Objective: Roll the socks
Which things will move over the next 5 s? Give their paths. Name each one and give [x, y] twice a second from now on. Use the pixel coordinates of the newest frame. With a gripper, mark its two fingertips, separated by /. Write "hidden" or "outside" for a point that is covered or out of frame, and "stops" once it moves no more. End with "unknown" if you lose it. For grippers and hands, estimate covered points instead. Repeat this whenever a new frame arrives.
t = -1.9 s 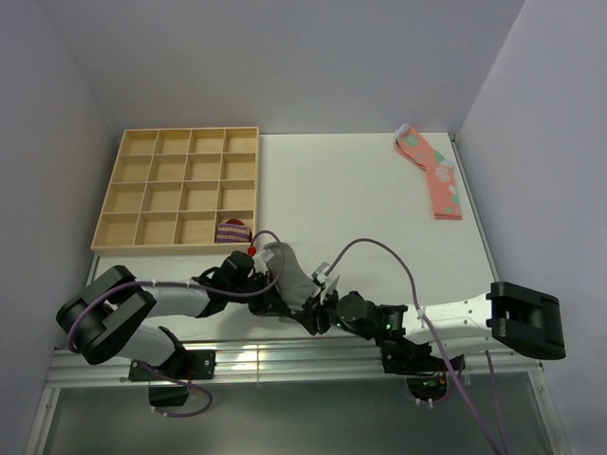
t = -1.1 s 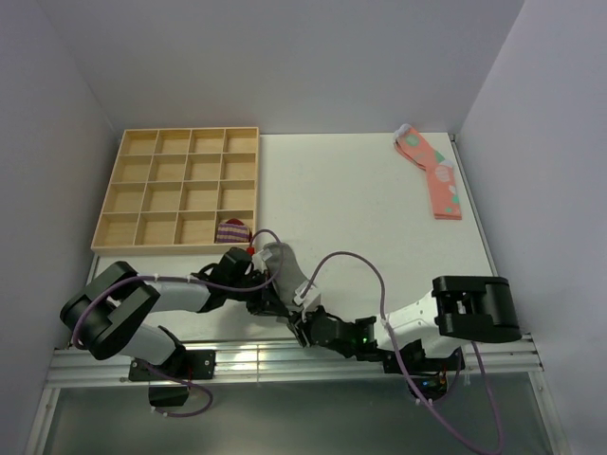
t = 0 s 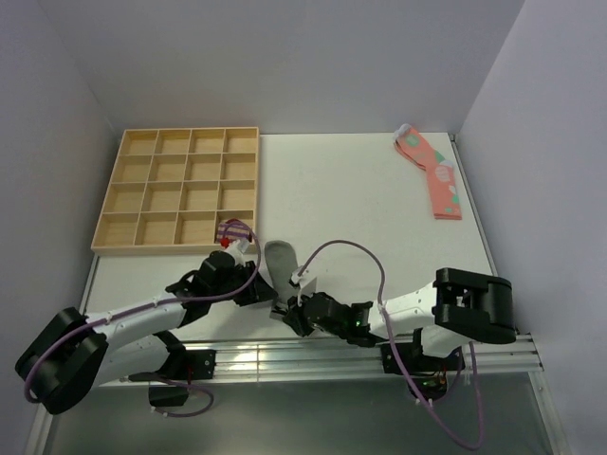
grey sock: [282, 276] [282, 281] [282, 284] [284, 286] [285, 288] [285, 288] [286, 289] [286, 290] [289, 292] stops
robot's left gripper: [272, 295]/[277, 294] [275, 295]/[280, 295] [276, 299]/[282, 300] [284, 303]/[291, 306] [289, 310]/[295, 314] [291, 312]/[298, 317] [295, 315]/[299, 317] [299, 316]/[300, 316] [301, 318]/[302, 318] [297, 317]/[298, 317] [295, 315]/[296, 315]
robot's right gripper: [284, 318]/[287, 316] [286, 319]/[289, 318] [296, 320]/[299, 320] [300, 320]/[302, 320] [301, 321]/[303, 321] [301, 320]/[304, 321] [302, 320]/[304, 320] [302, 320]/[307, 320] [304, 293]/[310, 292] [321, 301]/[327, 297] [310, 294]/[316, 289]

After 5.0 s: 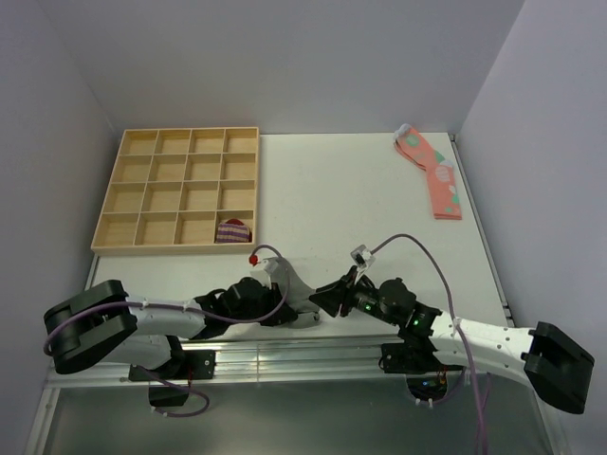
grey sock: [291, 293] [293, 290] [295, 288] [296, 287] [297, 286] [299, 286] [301, 286] stops
robot's left gripper: [295, 315]/[296, 315] [297, 313]/[298, 313] [293, 309]/[294, 309] [293, 308]/[294, 308] [295, 307]/[295, 307] [297, 307]/[298, 307] [299, 307]/[300, 307] [300, 306]/[301, 306] [300, 306]/[301, 306] [290, 297]/[295, 297] [291, 287]/[295, 287]
robot's right gripper: [309, 295]/[316, 290] [304, 296]/[311, 290] [301, 304]/[308, 299] [305, 308]/[313, 303] [308, 314]/[317, 309] [308, 314]/[318, 308] [310, 311]/[322, 304] [309, 311]/[318, 305] stops

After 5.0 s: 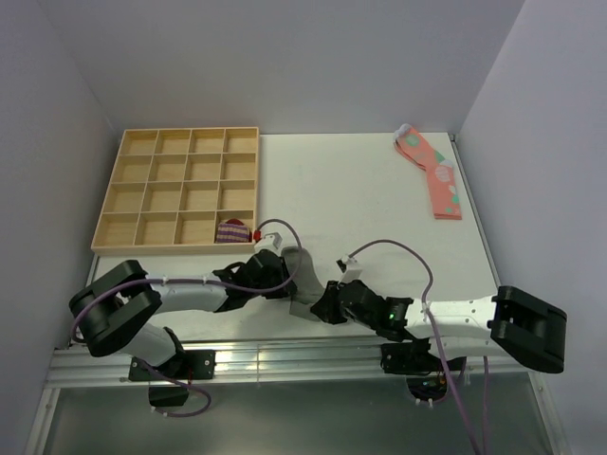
grey sock: [304, 284] [308, 280] [304, 280] [297, 282] [292, 283] [291, 283] [294, 285] [297, 286] [298, 287] [299, 288] [304, 289]
robot's left gripper: [291, 287]/[295, 286] [296, 280]/[296, 280] [286, 281]/[293, 280] [283, 284]/[293, 285] [289, 296]/[298, 300] [291, 299]/[300, 303] [299, 302]/[299, 302] [300, 305]/[300, 305] [299, 308]/[299, 308] [298, 308]/[298, 308] [303, 307]/[303, 307]
robot's right gripper: [313, 308]/[316, 308] [320, 304]/[323, 304] [319, 301]/[322, 301] [312, 303]/[315, 303] [310, 303]/[313, 303] [310, 303]/[313, 303] [314, 304]/[320, 304] [319, 291]/[327, 291] [308, 285]/[314, 284] [306, 295]/[312, 294] [318, 297]/[323, 297]

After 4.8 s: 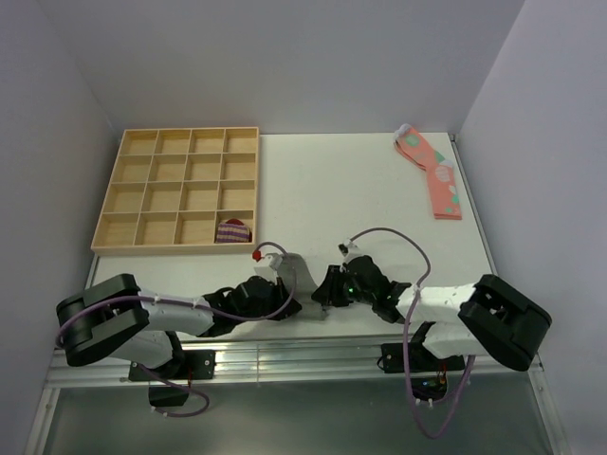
grey sock: [301, 288] [310, 291] [309, 290] [307, 289] [307, 287] [307, 285] [306, 282] [298, 277] [284, 273] [278, 274] [278, 276]
robot's left gripper: [299, 307]/[299, 307] [307, 308]/[307, 308] [302, 308]/[302, 308] [301, 308]/[301, 308] [302, 307]/[302, 307] [300, 305]/[300, 305] [297, 303]/[297, 303] [289, 298]/[289, 298] [276, 291]/[276, 291] [261, 287]/[268, 286] [256, 279]/[264, 278]
robot's right gripper: [313, 295]/[318, 295] [321, 284]/[328, 283] [310, 294]/[317, 291] [307, 306]/[315, 302] [308, 316]/[317, 311] [299, 316]/[314, 310] [296, 314]/[308, 309] [292, 306]/[300, 303] [282, 300]/[288, 297] [279, 299]/[284, 297] [286, 296]/[289, 295]

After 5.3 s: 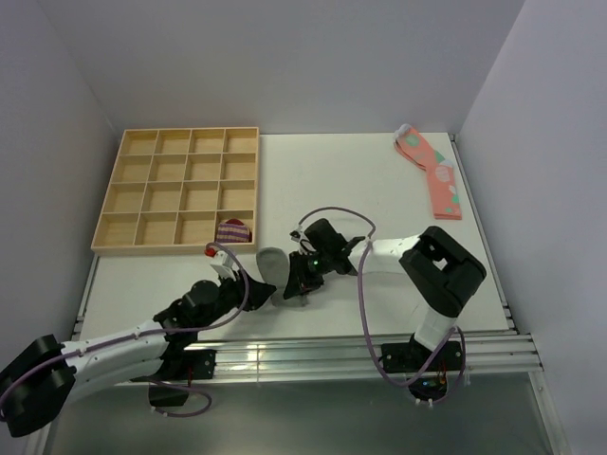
grey sock: [278, 276] [278, 279] [278, 282] [280, 284] [282, 285] [284, 286] [292, 287] stops
robot's left gripper: [267, 285]/[274, 286] [273, 282]/[281, 284] [278, 286]/[285, 289] [279, 287]/[287, 289] [282, 284]/[292, 286] [279, 282]/[290, 283] [279, 293]/[291, 294] [287, 298]/[298, 301] [288, 302]/[299, 306] stops
robot's right gripper: [286, 297]/[289, 297] [286, 301]/[289, 301] [286, 303]/[289, 303] [286, 304]/[289, 303] [287, 303]/[290, 303] [297, 305]/[300, 305] [304, 306]/[307, 306] stops

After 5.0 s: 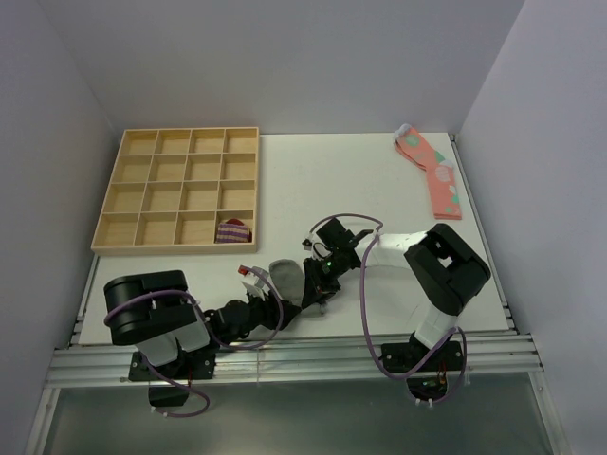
grey sock: [291, 287] [290, 289] [291, 291] [302, 293] [307, 294] [308, 294] [309, 293] [310, 293] [302, 293] [295, 293] [295, 296]
robot's left gripper: [291, 303]/[301, 308] [298, 305]/[298, 305] [299, 307]/[299, 307] [305, 310]/[305, 310] [306, 309]/[306, 309] [306, 308]/[306, 308] [306, 307]/[306, 307] [306, 307]/[306, 307] [295, 306]/[295, 306] [278, 308]/[285, 306] [268, 304]/[280, 303]
robot's right gripper: [304, 307]/[307, 307] [304, 306]/[307, 307] [302, 306]/[308, 306] [308, 290]/[316, 289] [311, 293]/[319, 290] [314, 304]/[324, 299] [320, 308]/[332, 304] [320, 314]/[331, 311] [313, 314]/[316, 314] [303, 318]/[306, 318] [306, 319]/[309, 319]

